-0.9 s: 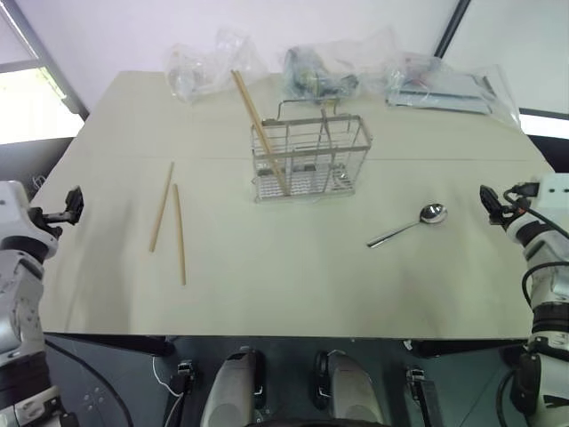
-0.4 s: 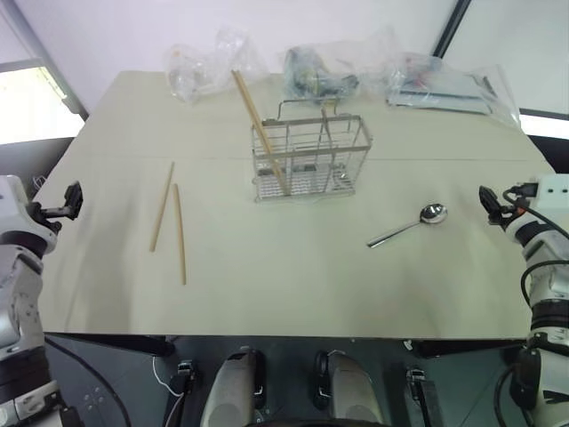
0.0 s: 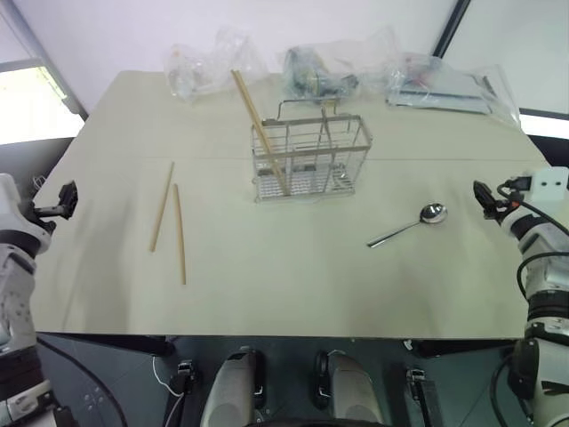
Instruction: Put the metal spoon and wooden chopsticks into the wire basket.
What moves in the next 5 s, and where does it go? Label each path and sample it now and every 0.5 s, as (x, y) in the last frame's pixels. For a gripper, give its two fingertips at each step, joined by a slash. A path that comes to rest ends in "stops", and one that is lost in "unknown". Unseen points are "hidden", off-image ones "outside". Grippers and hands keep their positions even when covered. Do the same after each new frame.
metal spoon: (410, 224) (410, 224) (399, 221) (389, 218) (366, 184) (341, 82) (338, 128) (340, 144) (343, 143) stops
left gripper: (73, 181)/(76, 190) (160, 133)/(195, 160) (205, 147)/(232, 182) (250, 162)/(269, 204) (264, 154)/(282, 200) (257, 128)/(277, 172) (246, 107)/(272, 149) (156, 134)/(167, 145) (141, 168)/(147, 171) (158, 181)/(165, 184) (163, 190)/(169, 193)
right gripper: (476, 181)/(473, 188) (445, 140)/(426, 165) (420, 168)/(409, 186) (396, 197)/(392, 207) (363, 183)/(363, 187) (338, 87)/(336, 90) (339, 75)/(318, 93) (370, 78)/(352, 109) (359, 115)/(350, 152) (358, 116)/(347, 152) (363, 110)/(349, 142)

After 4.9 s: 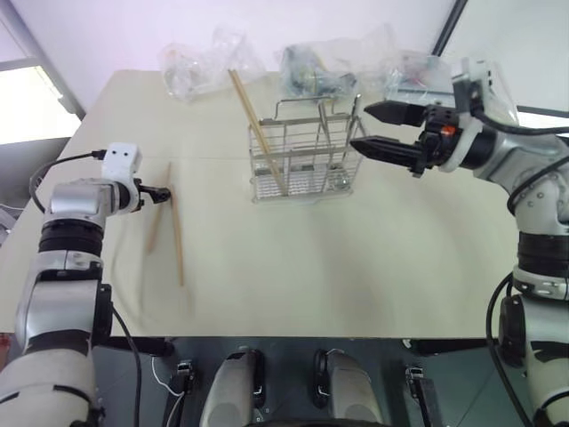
wooden chopstick: (159, 208) (149, 208) (124, 149) (216, 73) (269, 65) (274, 107) (276, 116) (276, 116) (277, 115) (279, 114) (282, 114)
wooden chopstick: (177, 235) (174, 236) (179, 233) hidden (179, 233) hidden (180, 233) (180, 233) (180, 218) (180, 182) (224, 99)
left gripper: (164, 190)/(172, 194) (156, 189)/(159, 190) (122, 134)/(126, 136) (208, 38)/(213, 39) (264, 40)/(272, 41) (235, 22)/(275, 21) (177, 133)/(204, 133) (169, 182)/(196, 182) (169, 175)/(193, 175) (166, 141)/(177, 142) (208, 51)/(214, 52)
right gripper: (363, 109)/(349, 142) (365, 110)/(350, 143) (368, 117)/(352, 147) (385, 119)/(365, 147) (401, 119)/(377, 144) (397, 123)/(373, 145) (388, 125)/(366, 151) (381, 128)/(360, 155) (380, 130)/(358, 157) (380, 131)/(359, 158) (384, 127)/(363, 155)

